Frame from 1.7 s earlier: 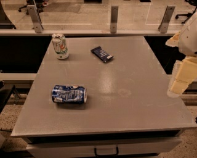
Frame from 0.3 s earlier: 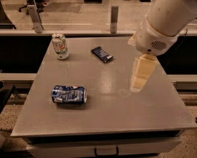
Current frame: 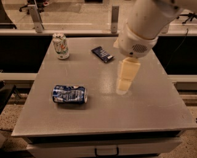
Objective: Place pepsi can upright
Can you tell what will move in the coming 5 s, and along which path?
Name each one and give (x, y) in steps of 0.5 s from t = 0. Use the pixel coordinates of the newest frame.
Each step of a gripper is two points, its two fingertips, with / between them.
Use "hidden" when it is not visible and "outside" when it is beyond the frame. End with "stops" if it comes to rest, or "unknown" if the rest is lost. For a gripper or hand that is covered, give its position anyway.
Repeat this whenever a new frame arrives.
blue pepsi can: (69, 94) (69, 94) (69, 94) (69, 94) (69, 94) (69, 94) (70, 91) (73, 85) (76, 76) (78, 70) (79, 68)
robot gripper with yellow fingers: (121, 93)/(115, 45) (103, 98)/(99, 51) (93, 103)/(90, 57) (86, 108)/(84, 62) (80, 113)/(78, 67) (77, 108)/(76, 80) (78, 101)/(77, 82) (83, 93)/(80, 77) (87, 83)/(80, 67) (89, 76)/(78, 59) (93, 73)/(77, 56)

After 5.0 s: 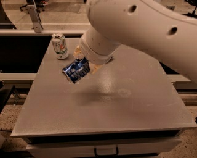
blue pepsi can: (79, 68) (79, 68) (77, 67) (77, 64) (78, 62) (76, 64) (74, 64) (72, 65) (71, 67) (70, 69) (70, 70)
robot gripper with yellow fingers: (93, 73)/(77, 56) (92, 72)/(75, 56) (90, 69)/(72, 54) (91, 63)/(71, 52) (91, 59)/(69, 54) (72, 61)/(81, 55) (64, 62)/(83, 54) (62, 63)/(80, 54) (60, 65)/(79, 56) (59, 67)/(78, 58) (59, 70)/(78, 60)

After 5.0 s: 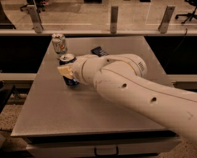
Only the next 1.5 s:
robot gripper with yellow fingers: (59, 70)/(78, 60) (59, 71)/(78, 60) (52, 75)/(83, 56) (46, 79)/(88, 52)

